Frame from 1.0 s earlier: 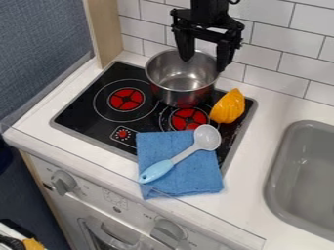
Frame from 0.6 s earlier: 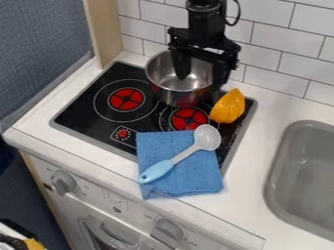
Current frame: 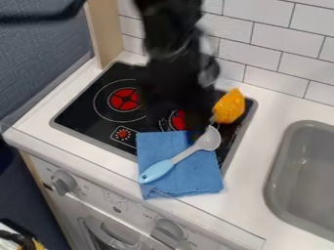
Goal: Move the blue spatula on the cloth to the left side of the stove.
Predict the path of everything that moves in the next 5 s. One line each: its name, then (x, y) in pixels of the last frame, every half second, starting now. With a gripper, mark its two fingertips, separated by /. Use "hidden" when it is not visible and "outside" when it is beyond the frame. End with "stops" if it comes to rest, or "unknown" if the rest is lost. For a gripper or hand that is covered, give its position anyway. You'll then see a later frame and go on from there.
blue-handled grey spoon: (183, 153) (183, 153) (185, 155) (193, 162) (196, 164) (196, 161) (197, 161) (192, 139) (145, 82) (113, 72) (115, 68)
black robot gripper: (153, 128)/(193, 141) (141, 176)/(173, 194) (144, 177)/(176, 196) (154, 181)/(171, 193) (157, 184)/(167, 191) (156, 186)/(168, 194) (158, 190)/(169, 197) (152, 168)/(161, 175) (110, 118)/(117, 122) (87, 97)/(95, 101) (91, 90)/(98, 92)

